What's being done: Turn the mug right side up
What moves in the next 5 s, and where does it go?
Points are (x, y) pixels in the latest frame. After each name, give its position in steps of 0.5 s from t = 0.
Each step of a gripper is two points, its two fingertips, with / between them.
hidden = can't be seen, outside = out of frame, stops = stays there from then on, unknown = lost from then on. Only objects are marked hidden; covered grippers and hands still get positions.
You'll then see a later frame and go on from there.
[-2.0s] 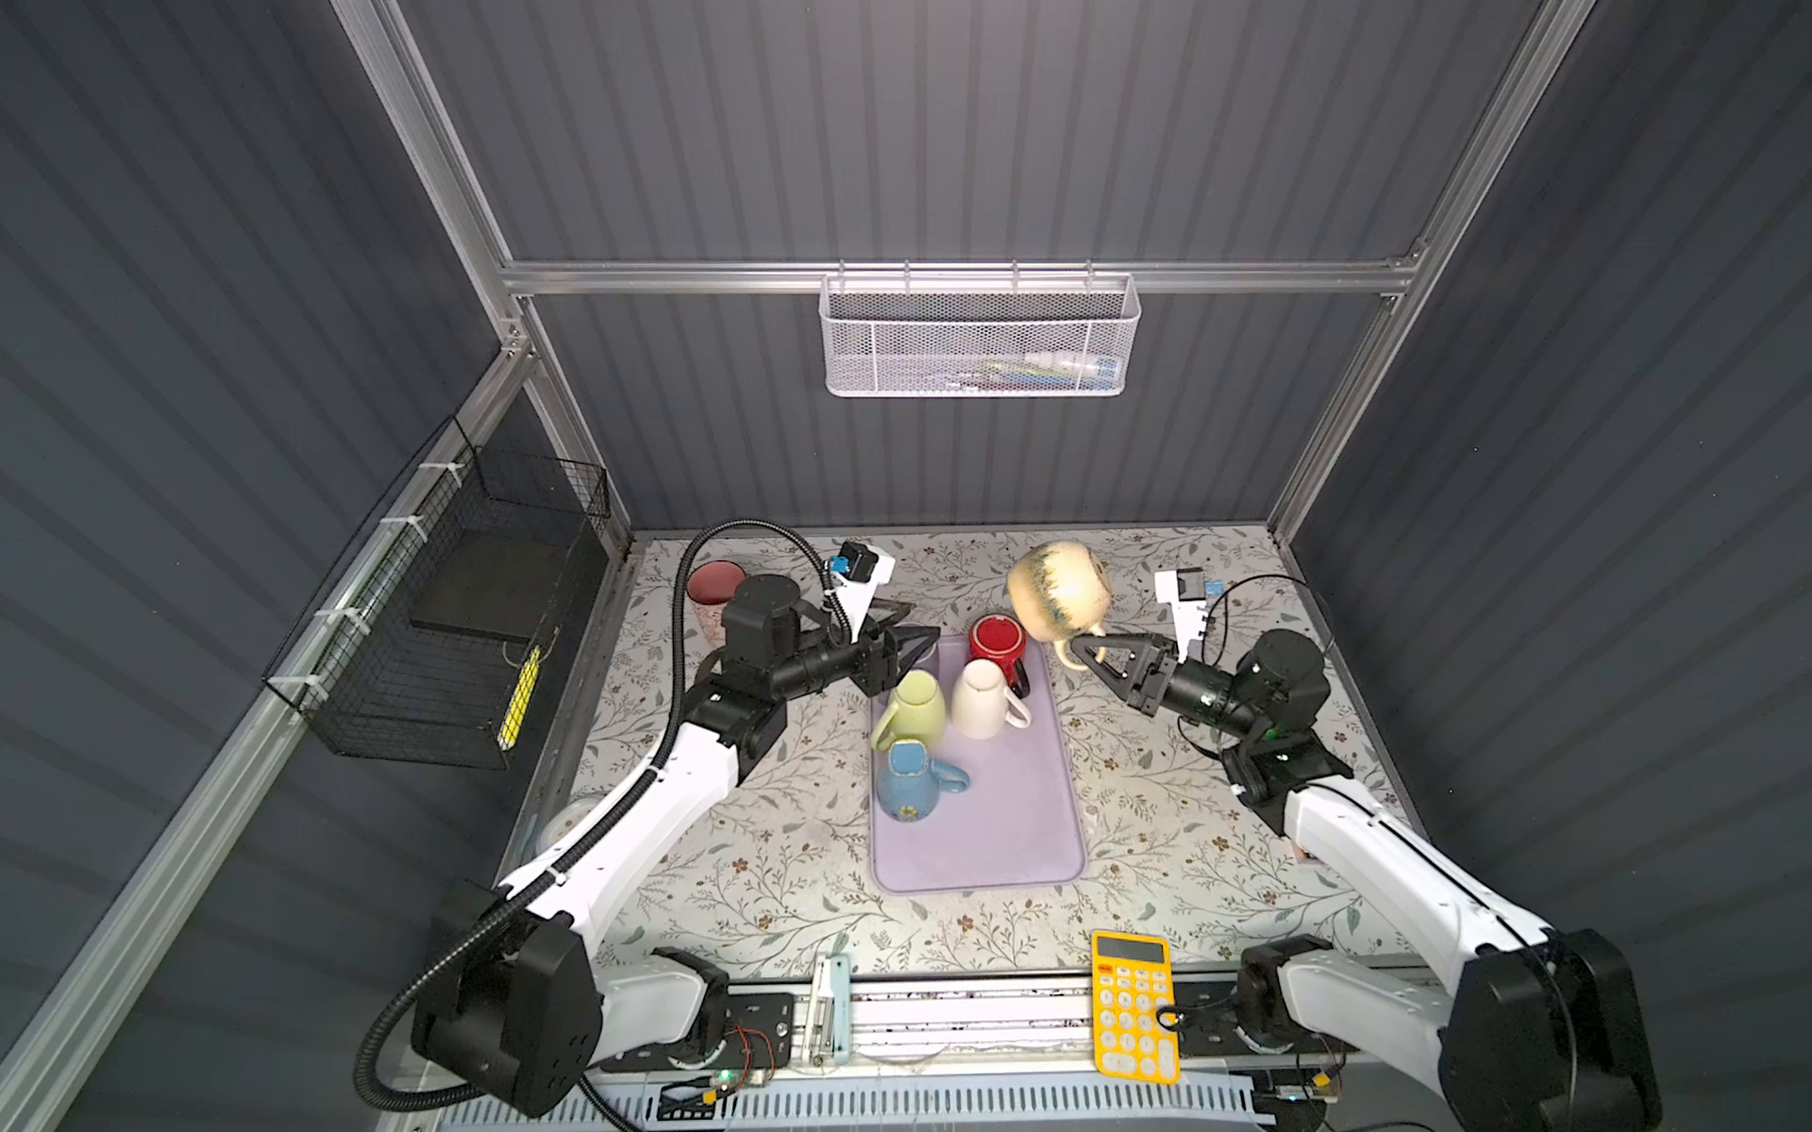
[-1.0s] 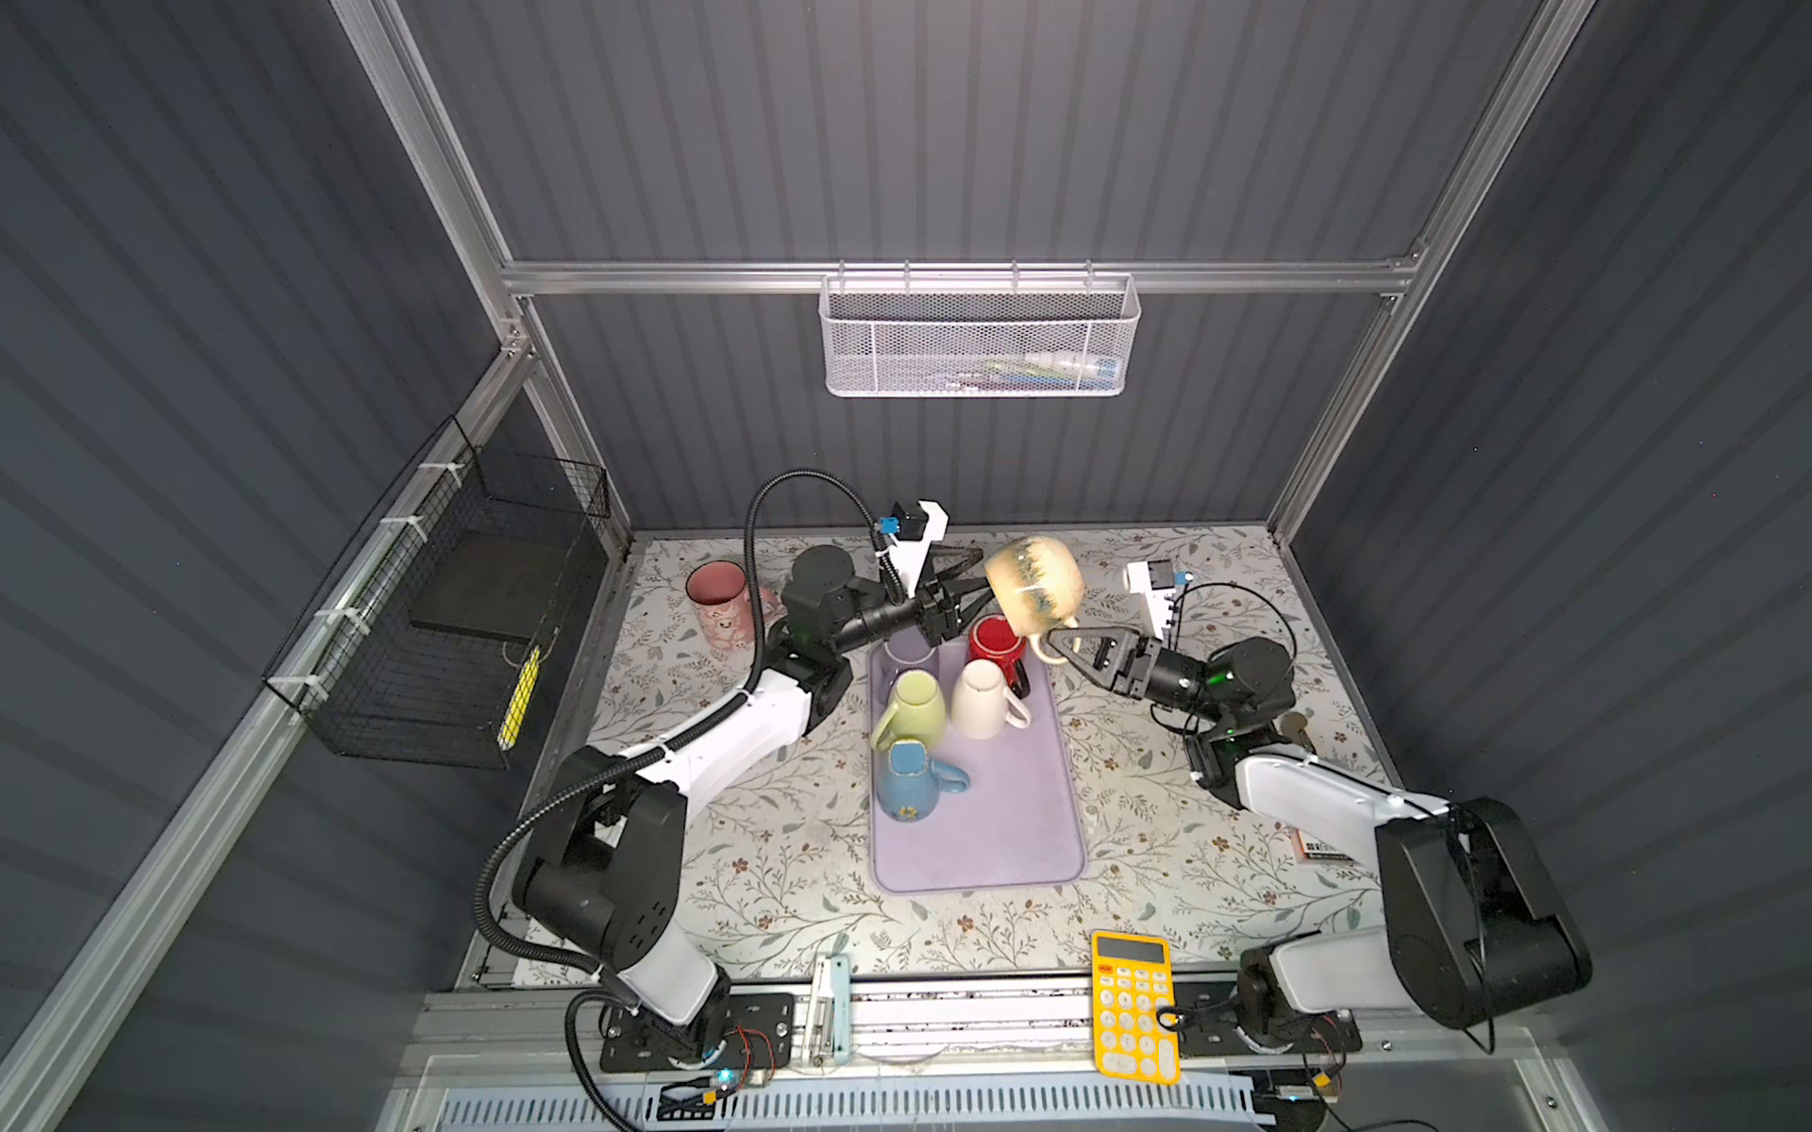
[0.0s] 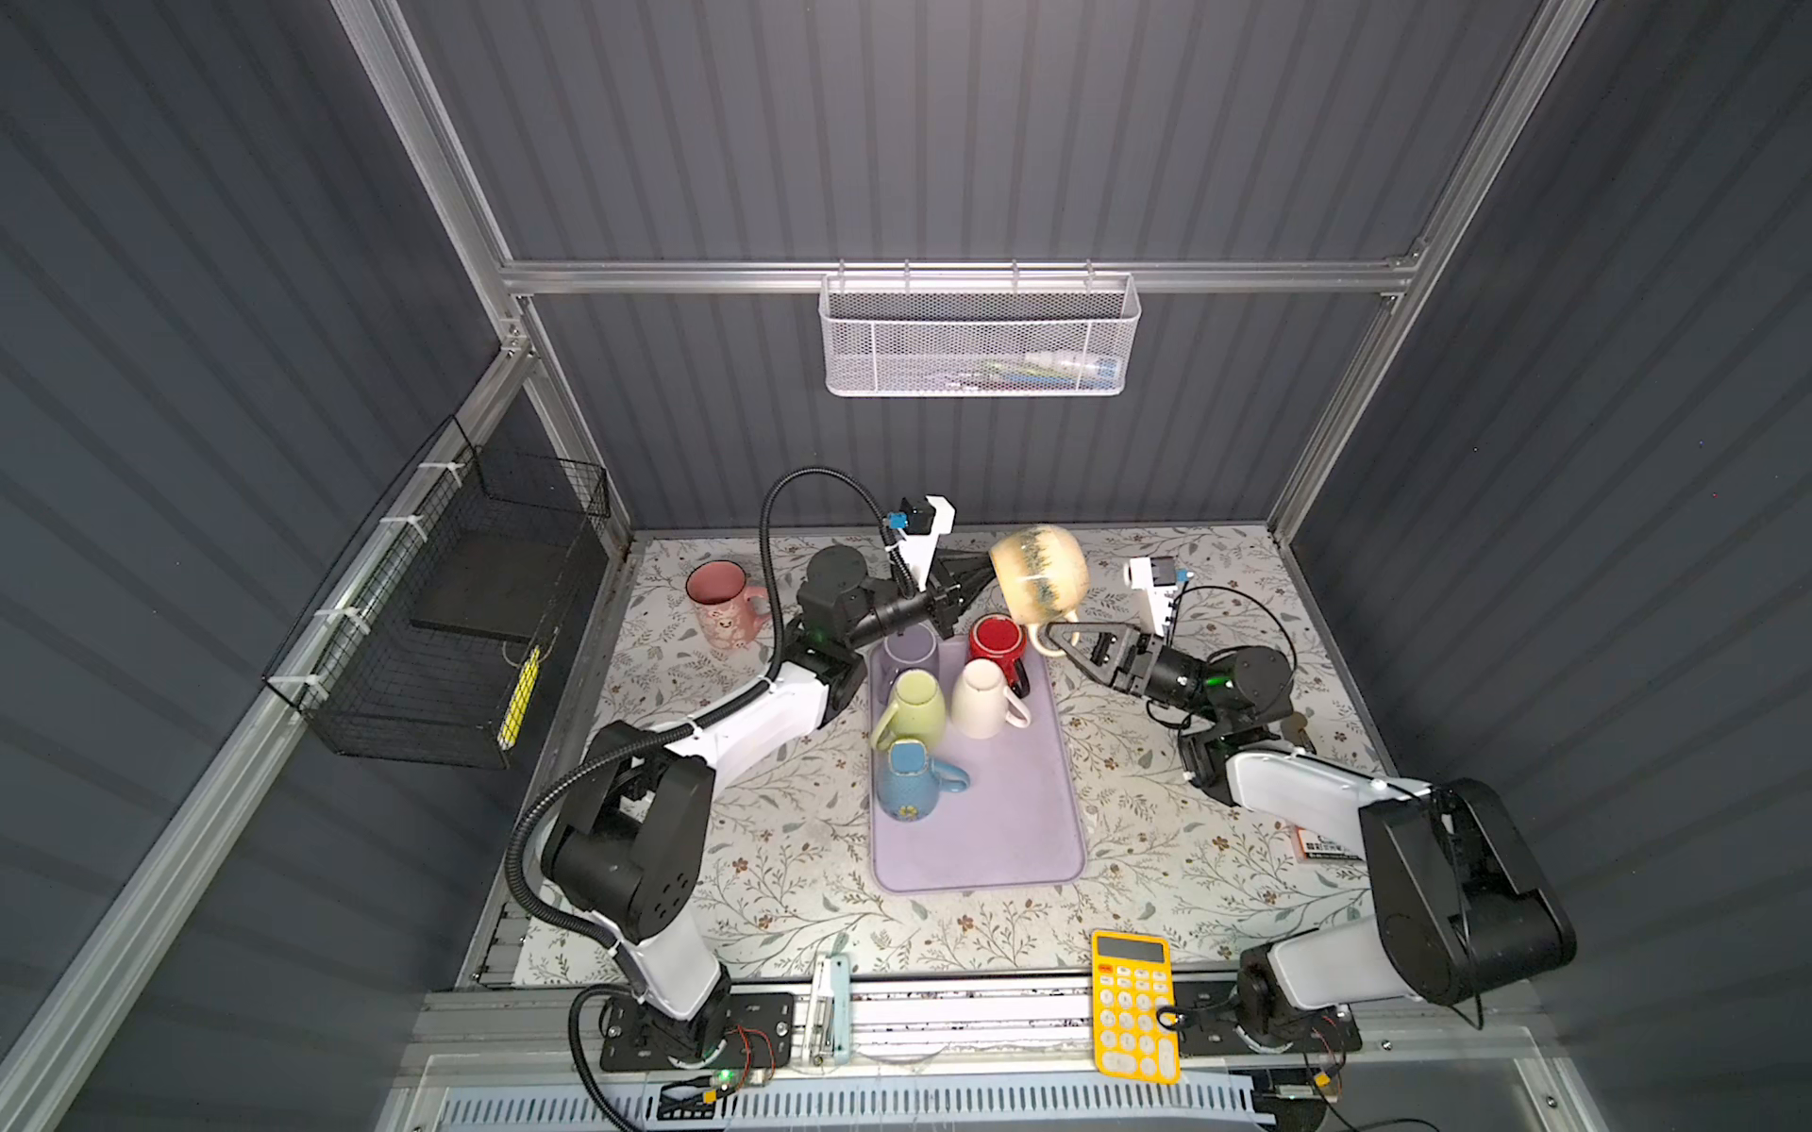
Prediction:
beige mug: (1039, 577) (1036, 580) (1038, 579) (1039, 577) (1036, 574) (1028, 583) (983, 569) (946, 546) (901, 538) (877, 556) (852, 575)
robot's left gripper: (1003, 559)/(1006, 562) (1005, 549)/(1015, 561) (1009, 553)/(1011, 555) (1010, 545)/(1017, 557) (1015, 550)/(1018, 555) (1012, 552)/(1014, 555) (962, 543)/(964, 546) (907, 526)/(912, 528) (852, 515)/(857, 517) (824, 529)/(829, 531) (813, 551)/(817, 554)
robot's right gripper: (1050, 630)/(1047, 629) (1048, 631)/(1045, 631) (1050, 629)/(1047, 628) (1047, 632)/(1044, 632) (1043, 629)/(1039, 629) (1047, 629)/(1039, 630) (1077, 618)/(1071, 621) (1076, 635)/(1077, 637) (1075, 654)/(1079, 656) (1076, 660)/(1082, 663) (1083, 670)/(1093, 673)

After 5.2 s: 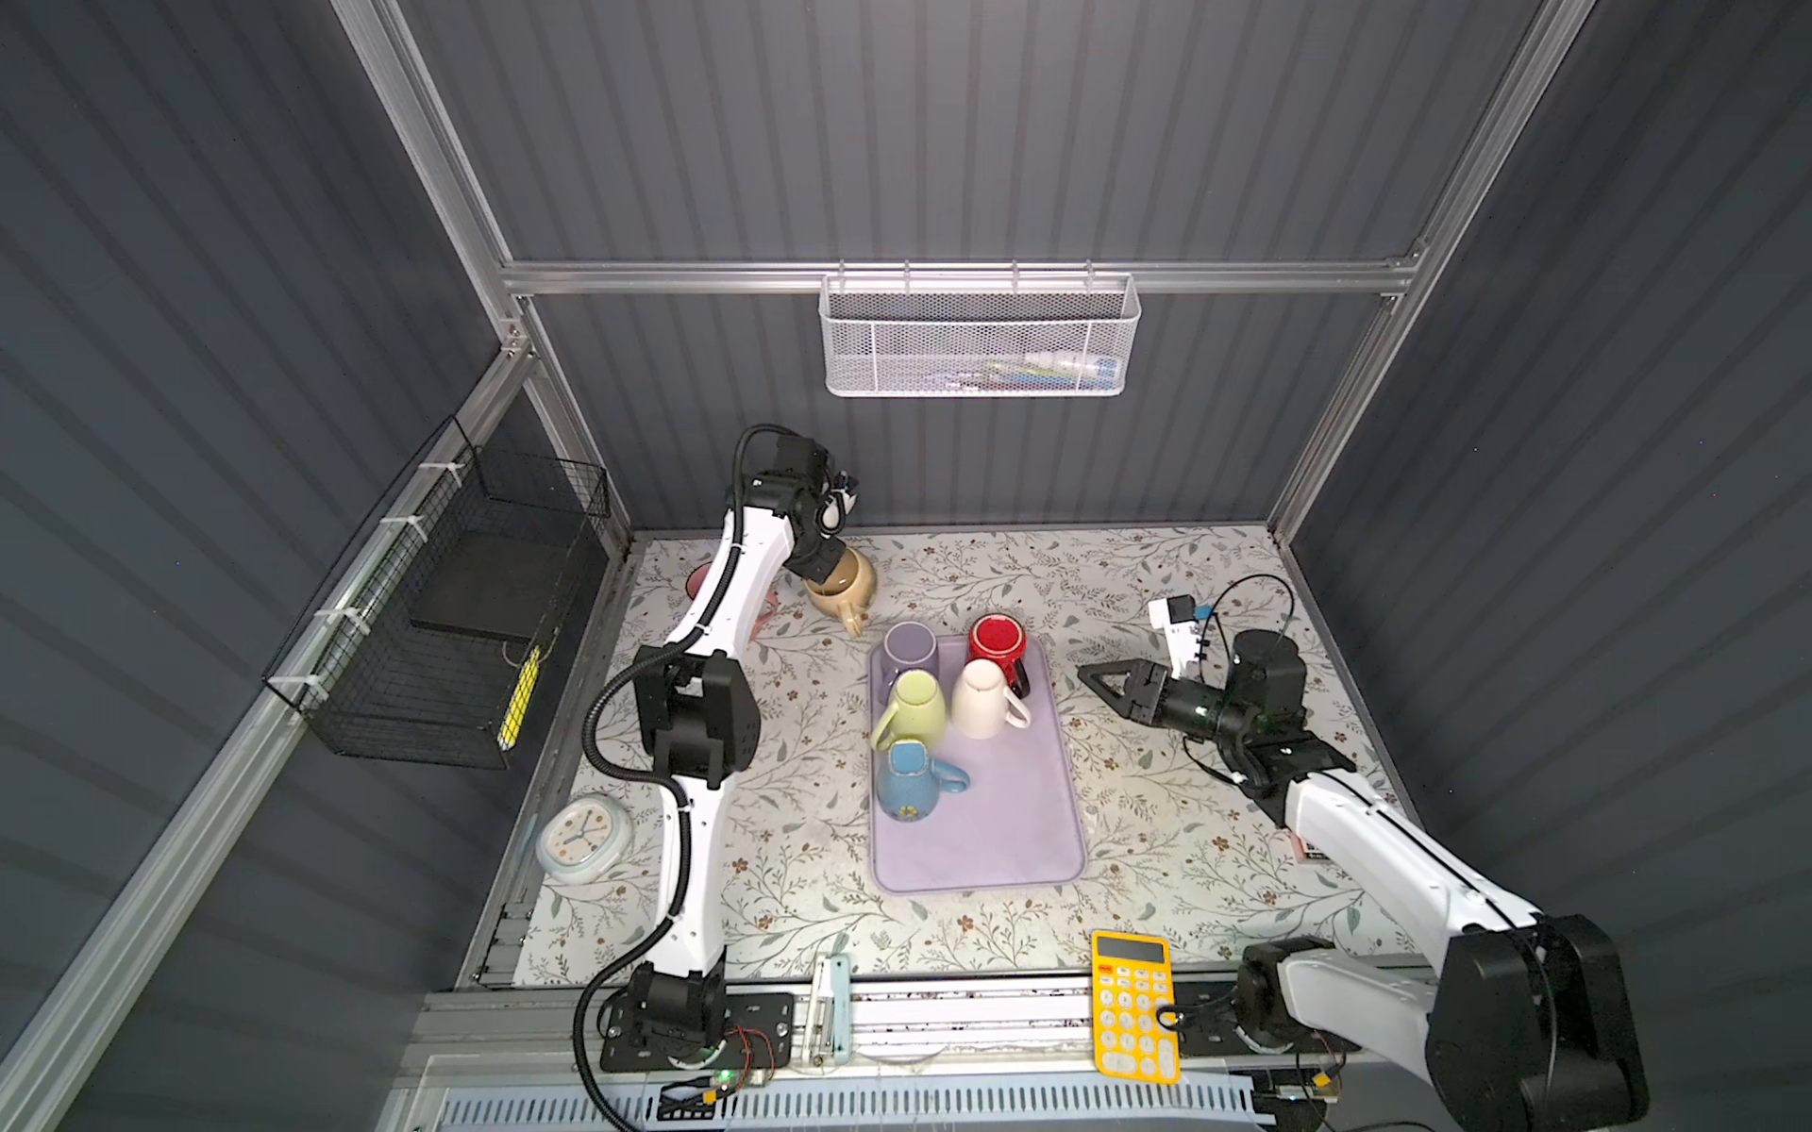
beige mug: (841, 583) (831, 593) (816, 599) (804, 604) (796, 611) (787, 618) (794, 612) (800, 605) (795, 602) stops
robot's left gripper: (809, 562)/(813, 564) (801, 578)/(805, 580) (784, 582)/(788, 584) (780, 585)/(784, 587) (773, 596)/(777, 598) (757, 604)/(761, 606) (759, 598)/(763, 600) (771, 587)/(776, 589) (761, 585)/(765, 587) (744, 578)/(759, 586) (740, 573)/(761, 584)

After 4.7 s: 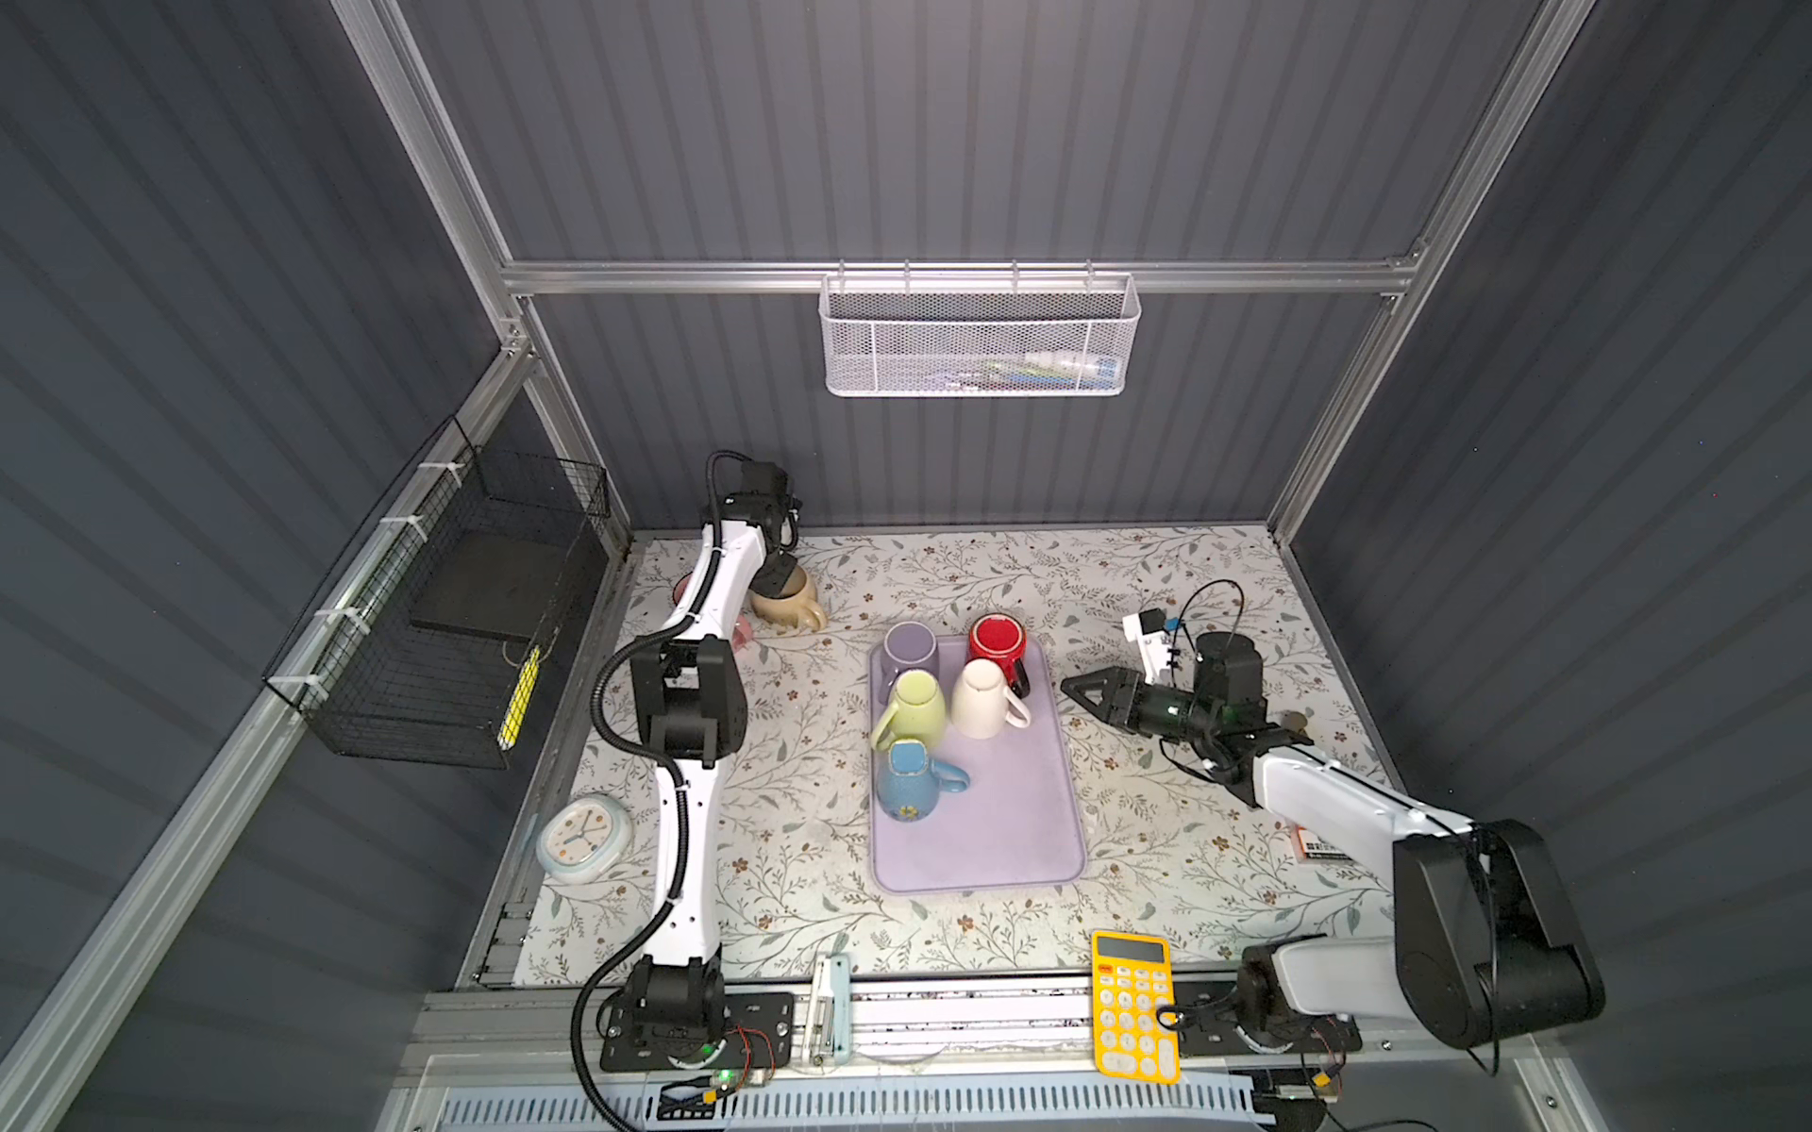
robot's left gripper: (742, 575)/(760, 585) (739, 573)/(760, 584) (748, 529)/(774, 539) (778, 521)/(809, 534) (804, 602)/(834, 616) (830, 673)/(857, 686) (833, 697)/(859, 709) stops
robot's right gripper: (1062, 685)/(1074, 691) (1061, 685)/(1073, 692) (1065, 685)/(1078, 690) (1067, 690)/(1084, 690) (1022, 731)/(1042, 717) (974, 766)/(993, 736) (954, 781)/(969, 748) (948, 789)/(962, 757) (948, 794)/(961, 766) stops

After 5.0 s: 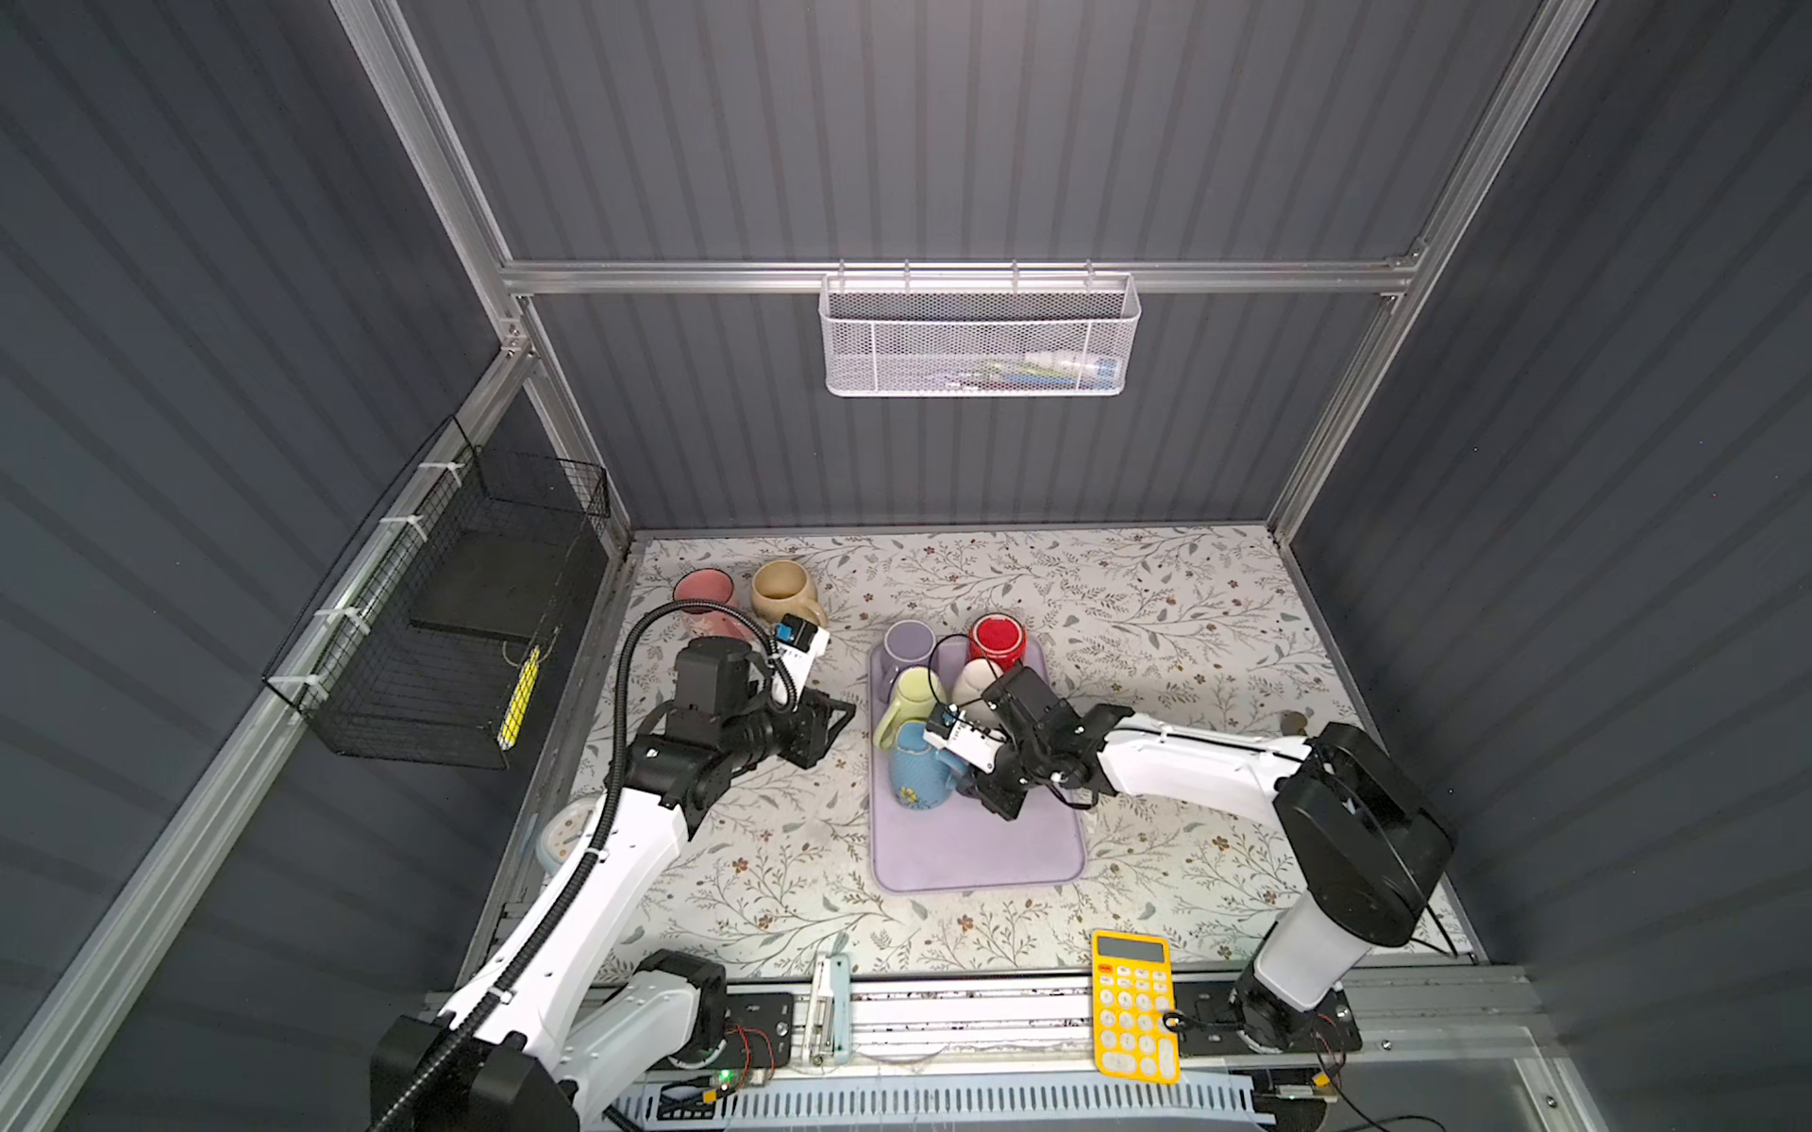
blue flower mug: (923, 764) (939, 755) (981, 691) (1025, 634) (1051, 602) (1052, 597) (1053, 592) (1053, 589) (1058, 584) (1062, 583) (1059, 600)
robot's left gripper: (829, 700)/(853, 711) (828, 699)/(852, 709) (827, 697)/(852, 706) (873, 687)/(898, 701) (921, 628)/(944, 644) (975, 585)/(995, 605) (1002, 572)/(1019, 592) (1015, 568)/(1027, 584) (1023, 563)/(1030, 573) (1026, 566)/(1029, 570) (1025, 579)/(1028, 582)
robot's right gripper: (961, 789)/(965, 779) (973, 786)/(977, 777) (1009, 729)/(1015, 722) (1042, 686)/(1046, 683) (1058, 655)/(1059, 653) (1062, 653)/(1061, 652) (1060, 649)/(1060, 648) (1060, 645)/(1058, 644) (1060, 641)/(1058, 640) stops

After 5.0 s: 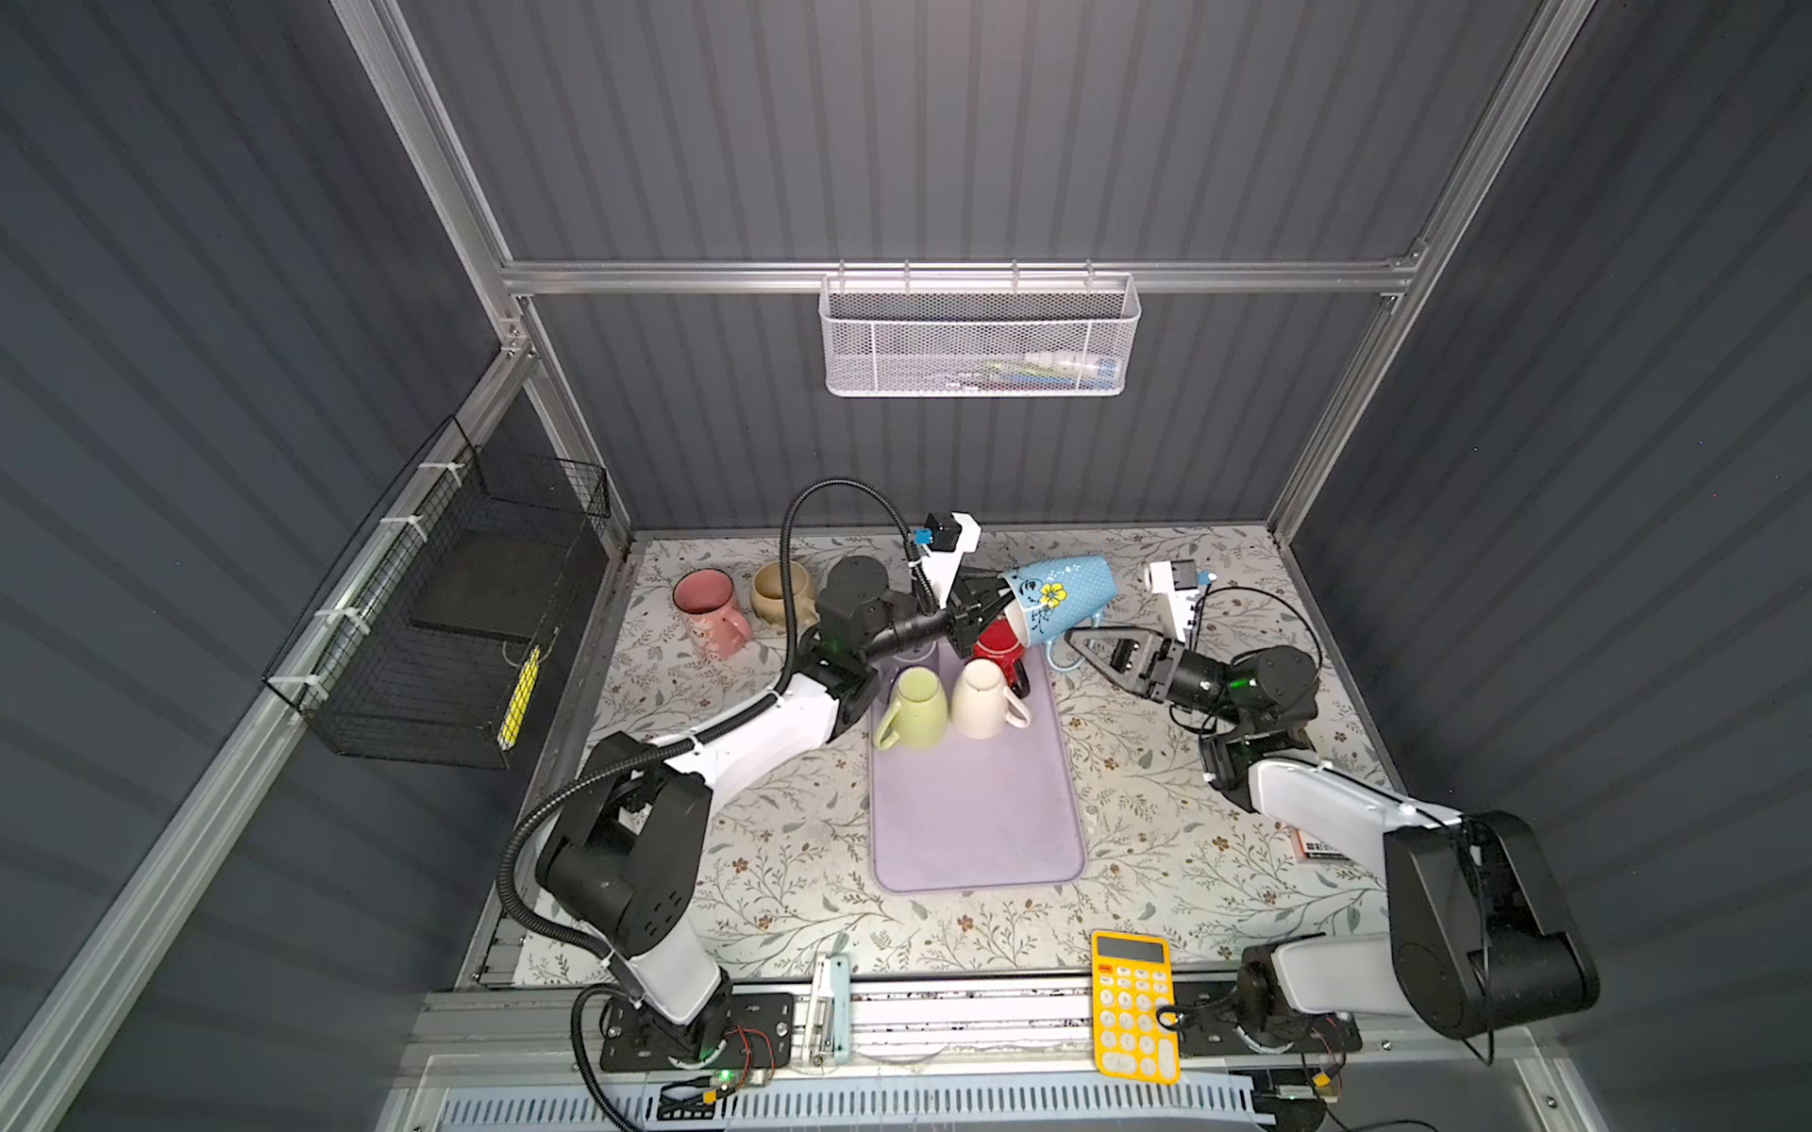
blue flower mug: (1059, 600) (1042, 603) (999, 603) (957, 593) (911, 564) (866, 535) (855, 563) (849, 589) (847, 606) stops
robot's left gripper: (1025, 579)/(1028, 582) (1002, 582)/(1006, 585) (957, 582)/(961, 585) (910, 571)/(915, 573) (850, 559)/(855, 561) (840, 518)/(844, 520) (834, 544)/(838, 546) (829, 570)/(833, 573) (829, 590)/(833, 592) (826, 591)/(830, 594) (820, 578)/(834, 587)
robot's right gripper: (1071, 636)/(1066, 634) (1078, 642)/(1076, 641) (1079, 653)/(1085, 652) (1084, 672)/(1095, 670) (1073, 676)/(1085, 674) (1061, 677)/(1074, 675) (1046, 678)/(1059, 676) (1041, 679)/(1053, 677) (1033, 684)/(1046, 682) stops

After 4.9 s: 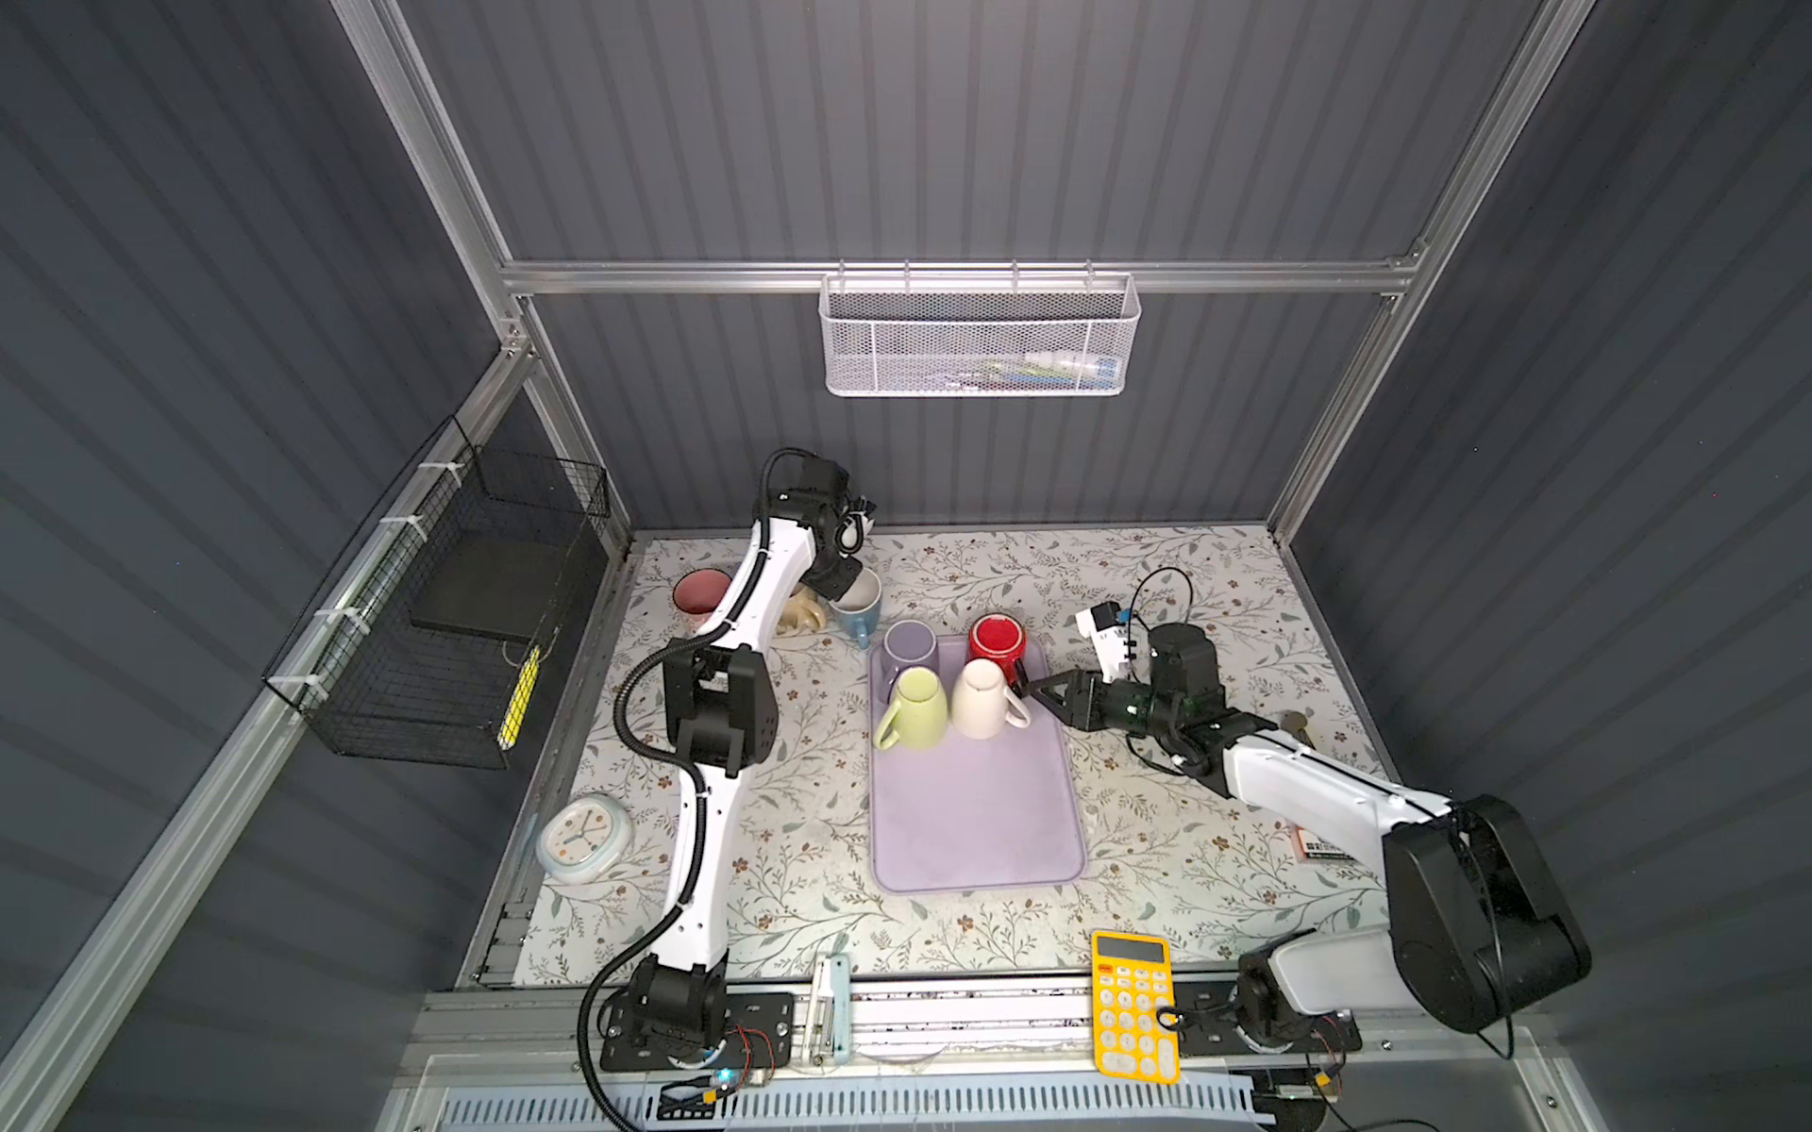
robot's left gripper: (820, 580)/(834, 589) (815, 572)/(834, 584) (809, 535)/(835, 549) (786, 501)/(826, 519) (772, 588)/(816, 609) (796, 622)/(837, 643) stops
robot's right gripper: (1030, 687)/(1042, 687) (1029, 686)/(1041, 685) (1033, 688)/(1051, 684) (1038, 700)/(1063, 687) (1025, 710)/(1051, 693) (1016, 706)/(1042, 686) (1002, 721)/(1025, 702) (993, 734)/(1007, 721) (989, 750)/(1010, 734) stops

